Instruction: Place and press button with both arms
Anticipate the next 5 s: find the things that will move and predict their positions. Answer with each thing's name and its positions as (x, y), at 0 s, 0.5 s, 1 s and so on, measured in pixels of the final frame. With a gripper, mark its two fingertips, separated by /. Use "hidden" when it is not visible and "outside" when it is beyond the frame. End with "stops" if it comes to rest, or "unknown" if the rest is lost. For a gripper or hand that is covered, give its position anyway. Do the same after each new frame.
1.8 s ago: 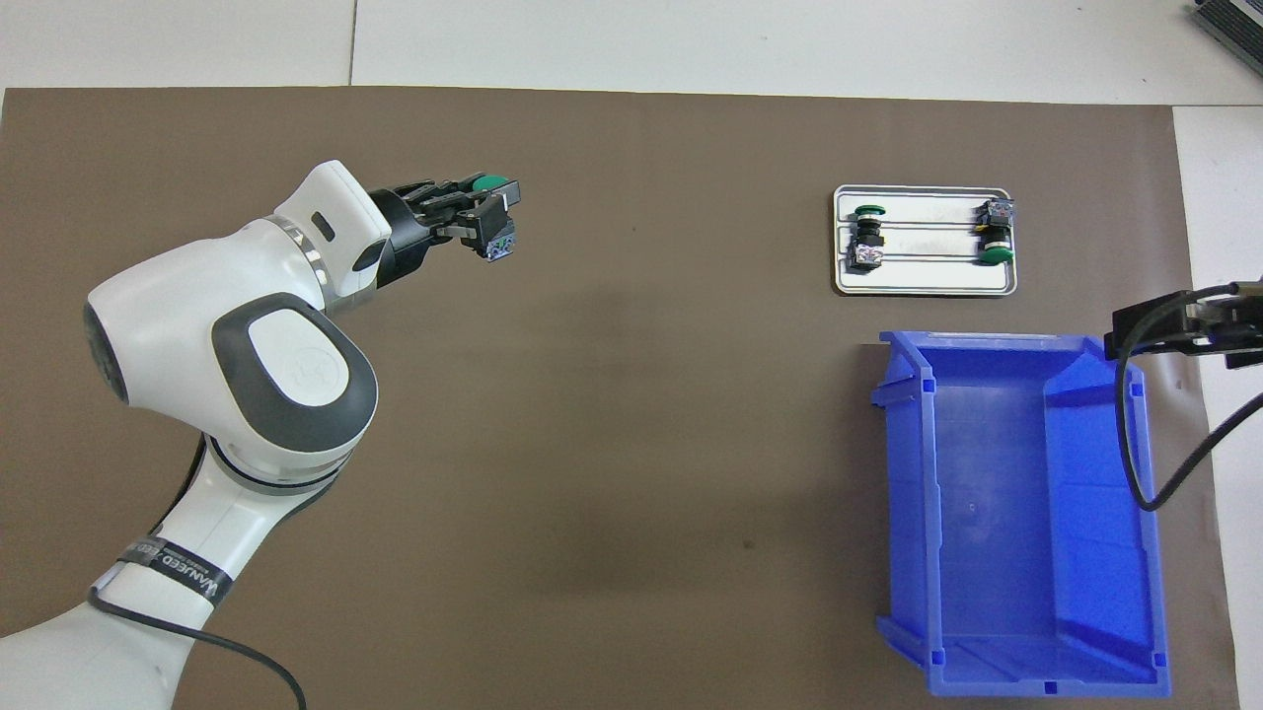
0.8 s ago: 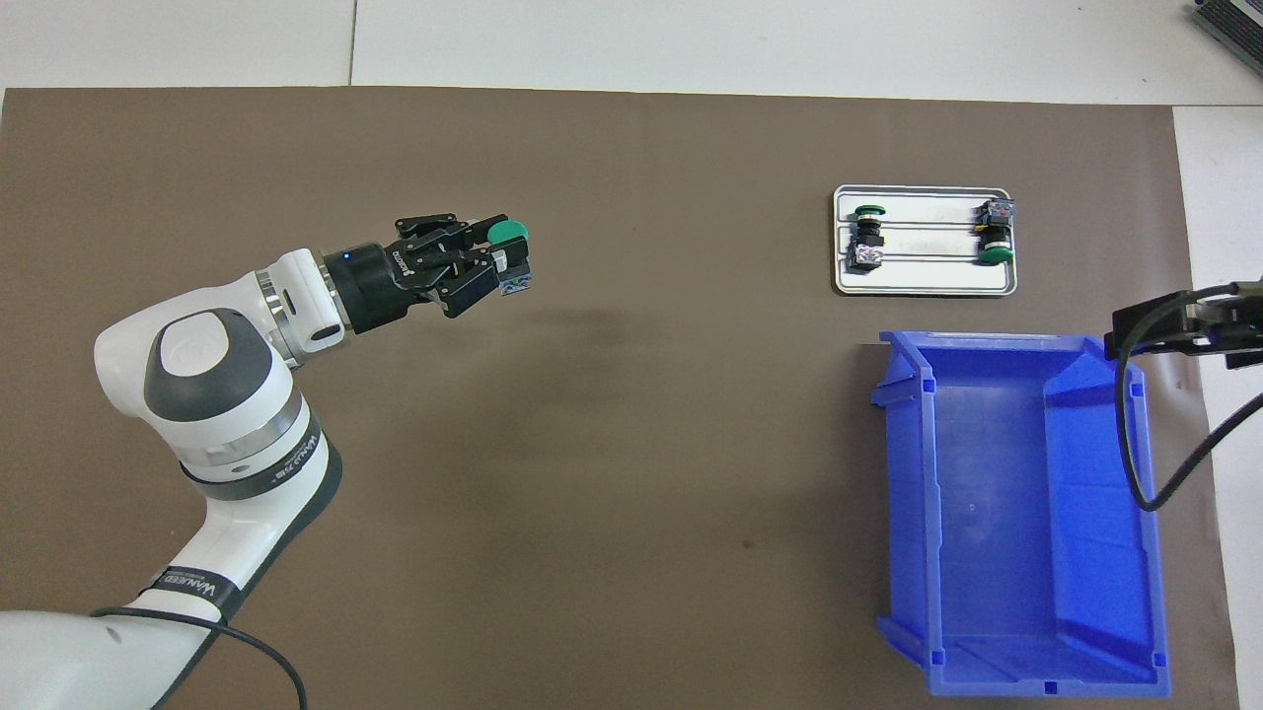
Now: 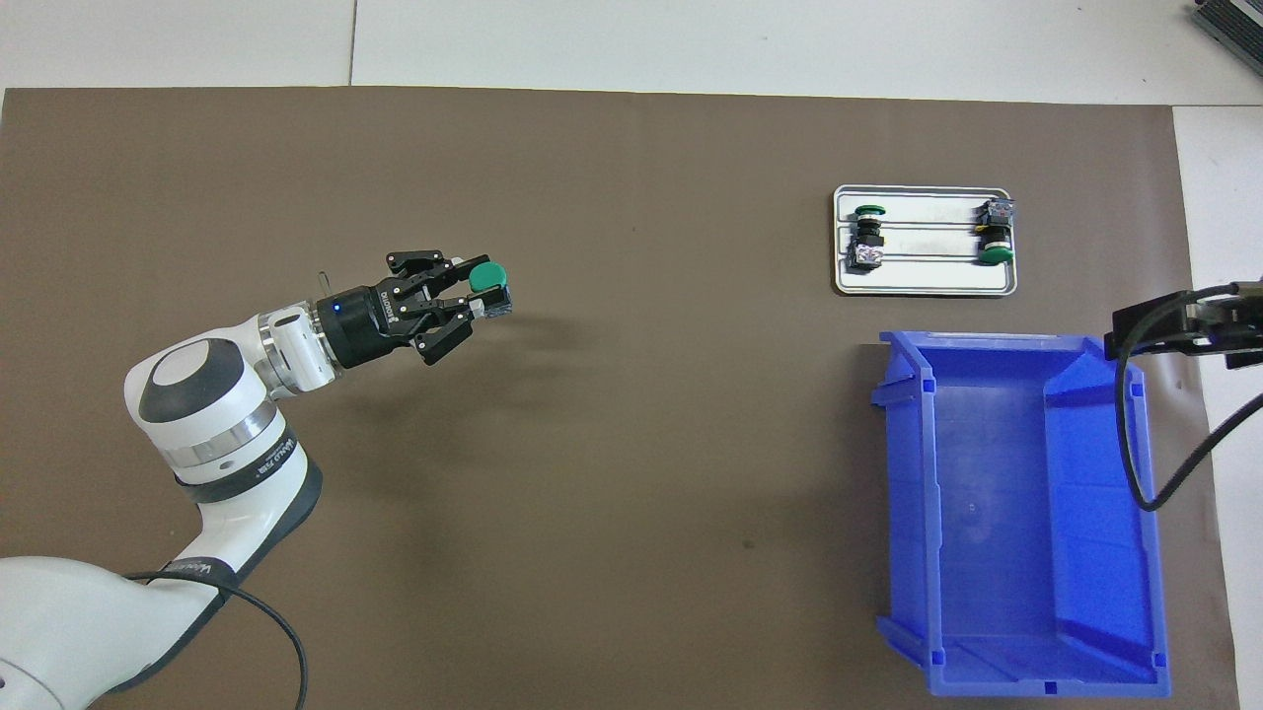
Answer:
green push button: (491, 288) (493, 312) (495, 336) (493, 348) stops
robot's left gripper: (497, 285)/(486, 260) (500, 323)/(489, 297) (503, 349)/(493, 322) (497, 362)/(474, 314) (484, 338)/(455, 288) (469, 292)/(427, 254) (465, 269)/(409, 247) (434, 234)/(369, 218) (425, 217)/(357, 196) (400, 203)/(322, 170) (380, 184)/(302, 143)

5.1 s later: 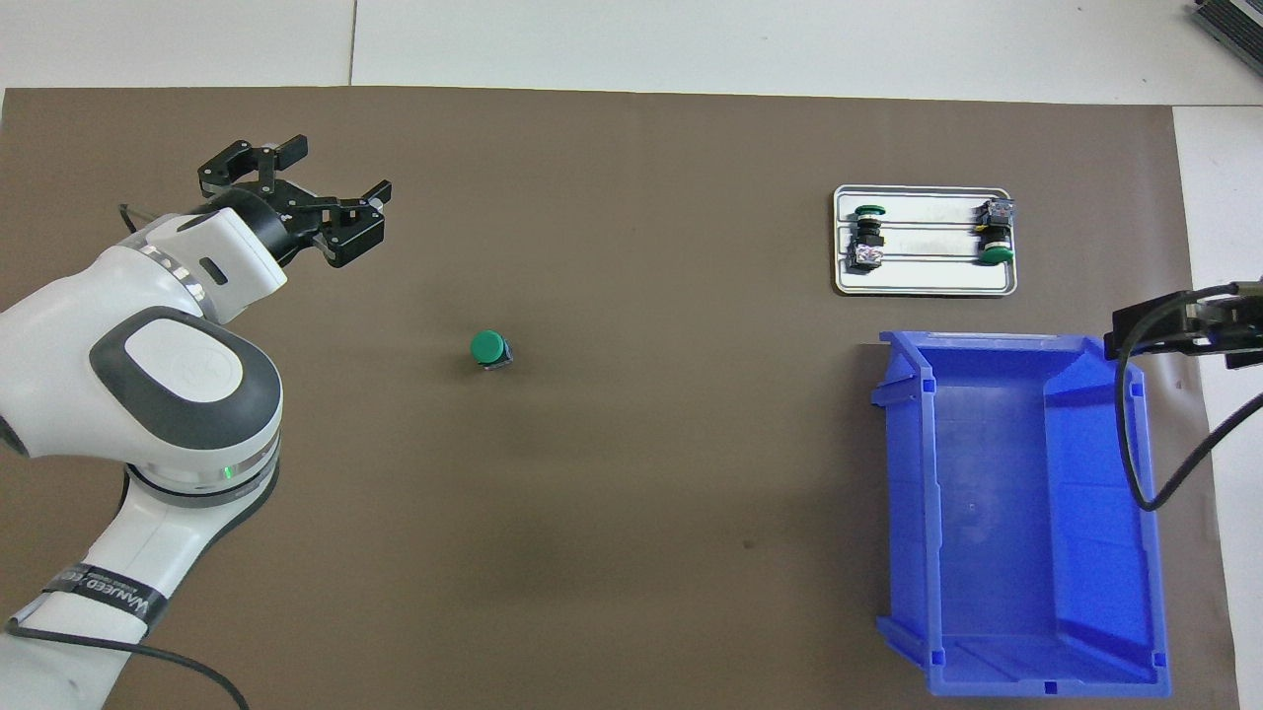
robot's left gripper: (380, 182)/(301, 141) (376, 173)/(301, 130) (402, 186)/(331, 145) (432, 257)/(360, 232) (444, 318)/(412, 305) (460, 324)/(460, 323) (467, 331)/(466, 331) (480, 320)/(479, 320) (490, 332)/(489, 331) stops

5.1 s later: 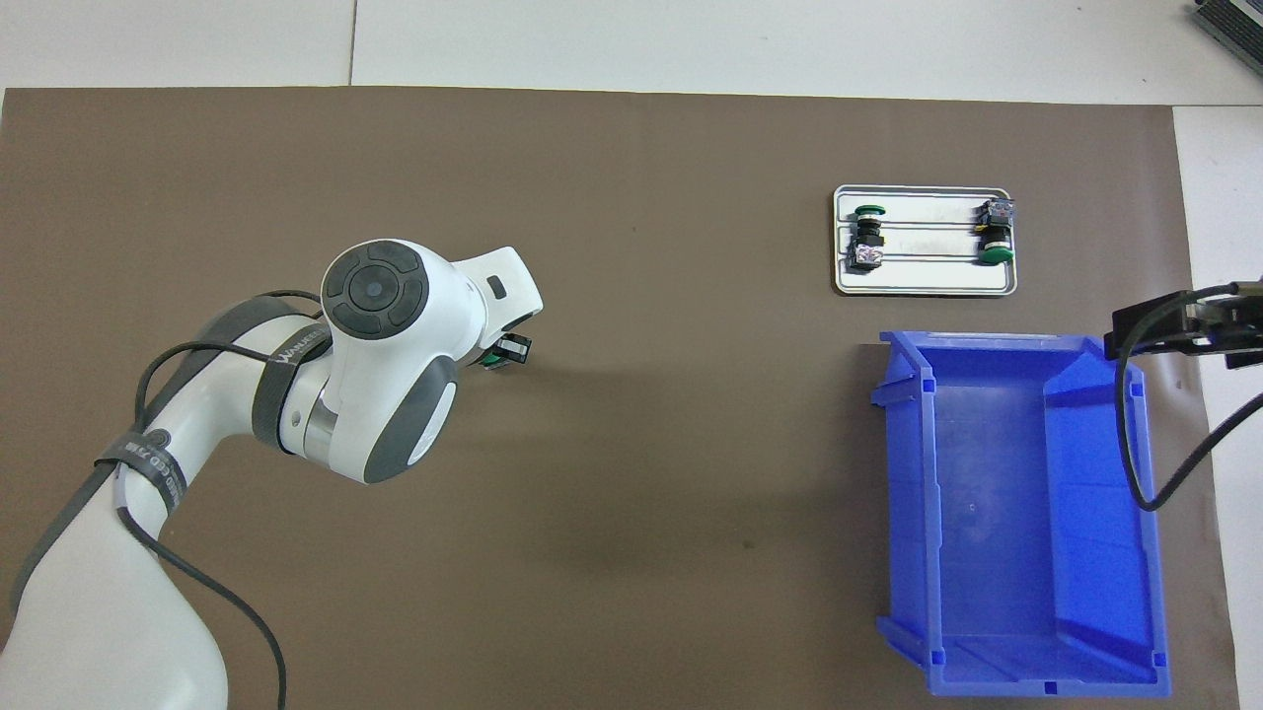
robot's left gripper: (488, 339)/(487, 339) (482, 327)/(481, 327) (450, 295)/(425, 289) (291, 275)/(193, 266) (177, 272)/(67, 265) (120, 307)/outside (96, 319)/outside (104, 322)/outside (115, 332)/outside (96, 332)/outside (95, 332)/outside
robot's right gripper: (1228, 356)/(1115, 348) (1228, 356)/(1115, 348) (1228, 356)/(1115, 348) (1228, 356)/(1115, 348) (1243, 357)/(1128, 348) (1207, 359)/(1100, 334) (929, 323)/(830, 309) (693, 351)/(606, 344) (574, 347)/(493, 351) (530, 320)/(456, 335) (529, 322)/(457, 340)

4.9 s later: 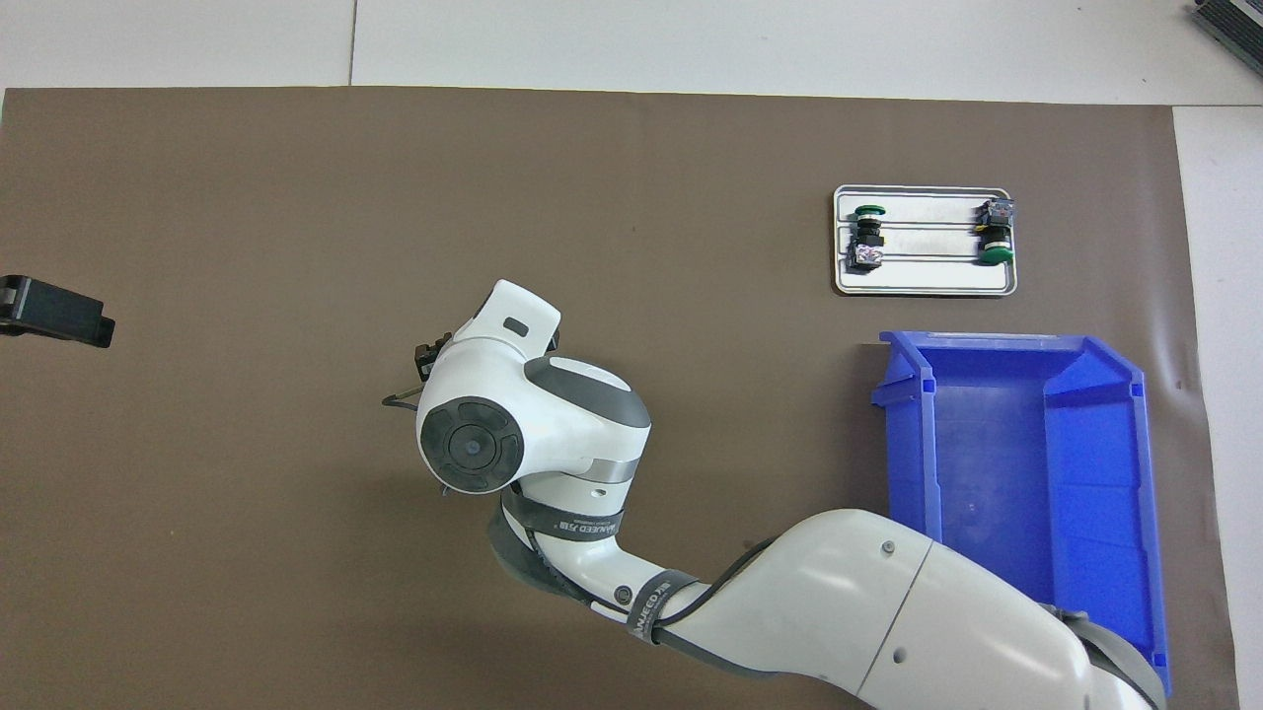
green push button: hidden hidden hidden hidden hidden hidden (940, 259) (1001, 332) (1021, 381) (1002, 386) (997, 385)
robot's right gripper: (528, 321)/(457, 339) (528, 324)/(461, 341) (525, 329)/(463, 347) (511, 333)/(481, 341) (535, 316)/(503, 324) (696, 238)/(656, 247) (973, 226)/(930, 238) (1070, 311)/(1030, 320) (1044, 370)/(1008, 377) (1024, 377)/(991, 383) (1019, 374)/(986, 380)

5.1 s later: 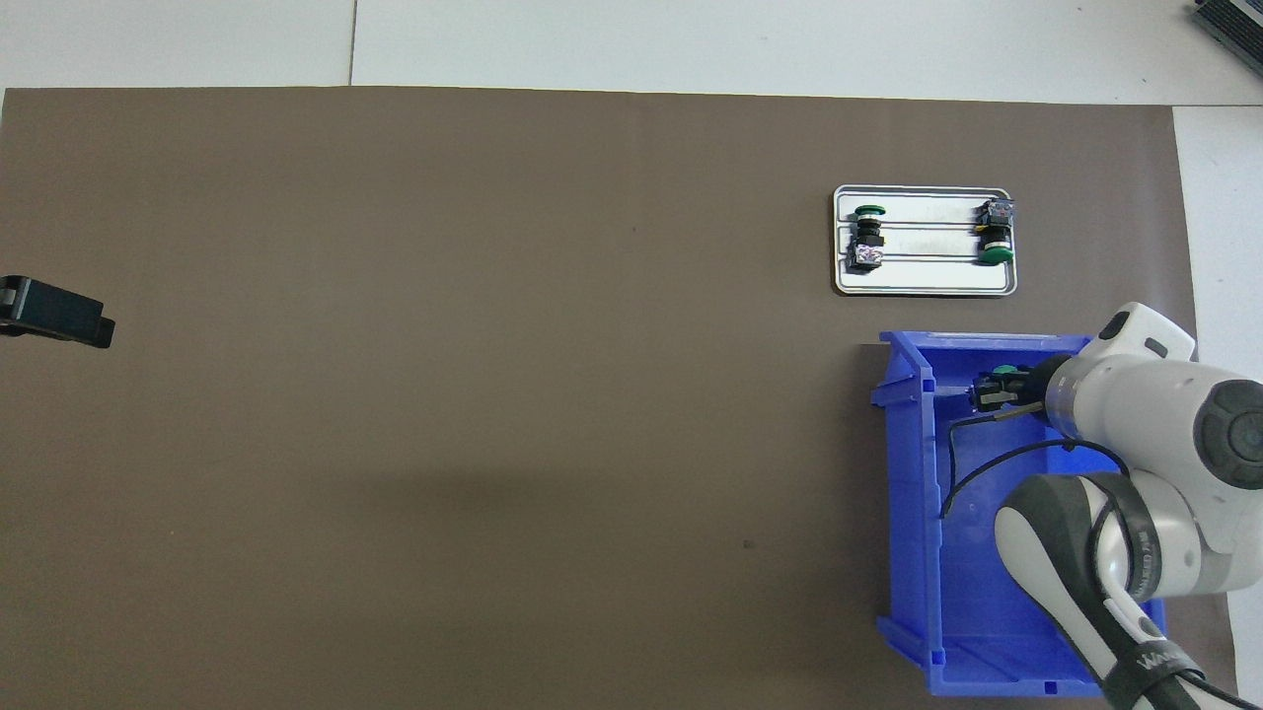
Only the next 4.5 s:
robot's right gripper: (1017, 373)/(984, 379) (1023, 374)/(978, 381) (1082, 356)/(1000, 364) (1170, 342)/(1075, 336) (1237, 346)/(1128, 332) (1242, 360)/(1131, 346) stops

